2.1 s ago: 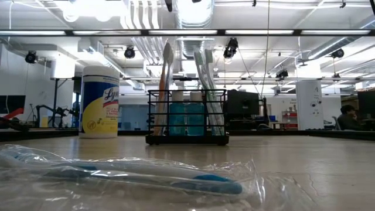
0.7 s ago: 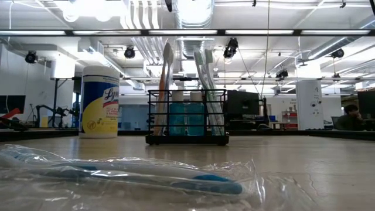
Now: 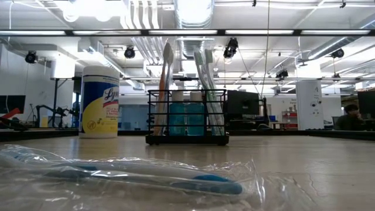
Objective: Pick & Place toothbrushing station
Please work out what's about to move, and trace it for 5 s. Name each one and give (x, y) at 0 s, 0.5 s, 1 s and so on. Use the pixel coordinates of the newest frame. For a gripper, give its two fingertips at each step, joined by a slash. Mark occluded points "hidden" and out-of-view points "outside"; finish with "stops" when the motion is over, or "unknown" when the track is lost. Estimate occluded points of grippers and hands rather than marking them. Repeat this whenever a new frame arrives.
wrapped gray toothbrush: hidden (90, 5) (70, 15) (70, 37) (75, 39) (85, 11) (114, 19) (146, 39) (156, 55) (159, 88) (159, 89)
robot's left gripper: outside outside (72, 0)/outside (72, 23)/(71, 22) (76, 32)/(75, 31) outside outside (148, 18)/(147, 17) (159, 40)/(159, 40) (165, 71)/(165, 70) (166, 69)/(164, 66)
robot's right gripper: outside outside outside (292, 3)/(292, 4) (290, 14)/(290, 14) (289, 18)/(289, 18) stops

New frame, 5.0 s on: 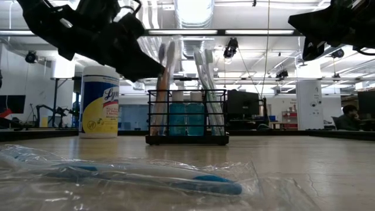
wrapped blue toothbrush: (122, 172) (122, 172) (122, 172) (122, 172) (122, 172) (122, 172) (122, 172) (122, 172) (122, 172) (122, 172) (135, 147)
robot's left gripper: (166, 69)/(164, 66) (156, 43)/(151, 33) (144, 23)/(136, 10) (96, 7)/(95, 6) (84, 22)/(84, 22) (85, 52)/(85, 52) stops
robot's right gripper: (289, 19)/(289, 19) (289, 20)/(288, 20) (289, 20)/(288, 20) (288, 22)/(288, 22) (285, 29)/(285, 29) (276, 15)/(275, 15) (217, 0)/(217, 0) (128, 15)/(128, 16) (45, 79)/(85, 98) (100, 152)/(137, 151) (117, 196)/(140, 186)

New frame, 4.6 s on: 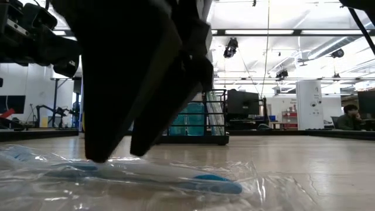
wrapped blue toothbrush: (122, 172) (138, 140) (154, 108) hidden hidden hidden hidden (309, 5) (313, 5) (305, 5) (267, 4)
robot's right gripper: (100, 156)/(136, 154) (124, 196)/(140, 187) (139, 153)/(141, 152) outside outside outside outside outside outside outside outside

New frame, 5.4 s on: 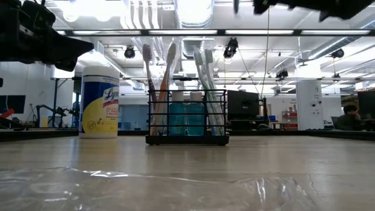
wrapped blue toothbrush: (236, 3) (221, 14) (209, 46) (209, 62) (211, 72) (210, 77) (206, 87) (204, 90) stops
robot's right gripper: outside (217, 18)/(217, 18) (207, 53)/(207, 54) (205, 64)/(205, 64) (211, 74)/(211, 74) (209, 77)/(209, 79) (207, 71)/(208, 75) (210, 50)/(211, 54) (193, 22)/(197, 31) (168, 48)/(175, 55) (177, 55)/(184, 59)

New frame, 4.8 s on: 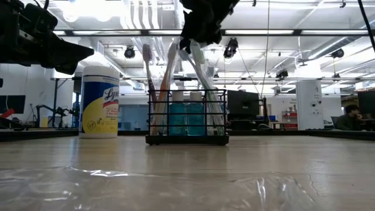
wrapped blue toothbrush: (204, 90) (206, 91) (208, 90) (210, 90) (212, 90) stops
robot's left gripper: (90, 57)/(89, 57) (90, 57)/(89, 57) (90, 57)/(89, 57) (90, 58)/(89, 58) (90, 58)/(89, 57) (90, 58)/(89, 57) (90, 57)/(89, 57) (90, 58)/(89, 58) (90, 59)/(89, 58) (85, 58)/(84, 57) (76, 22)/(76, 21)
robot's right gripper: (176, 49)/(183, 54) (177, 58)/(182, 61) (179, 49)/(180, 50) (191, 34)/(191, 35) (209, 51)/(210, 51) (200, 69)/(201, 70) (202, 60)/(205, 65) (211, 29)/(215, 41) outside (282, 19)/(282, 19) (284, 35)/(284, 35)

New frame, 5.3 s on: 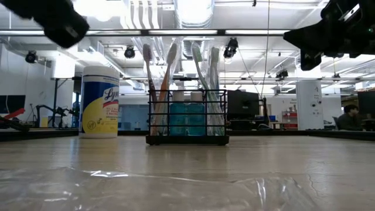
wrapped dark purple toothbrush: (144, 200) (144, 200) (144, 200) (144, 200) (123, 204) (140, 79) (138, 11) (148, 23) (153, 21) (155, 15) (157, 11)
robot's left gripper: (82, 10)/(82, 10) (27, 50)/outside outside outside outside (40, 81)/(29, 81) (88, 22)/(85, 22) (87, 33)/(85, 33) (96, 31)/(94, 31) (100, 19)/(98, 20) (101, 18)/(97, 18)
robot's right gripper: (284, 35)/(283, 36) (287, 32)/(287, 33) (288, 32)/(288, 32) (288, 31)/(288, 32) (288, 31)/(288, 31) (285, 16)/(285, 17) outside outside (169, 2)/(167, 21) (169, 13)/(168, 21) (172, 17)/(172, 18)

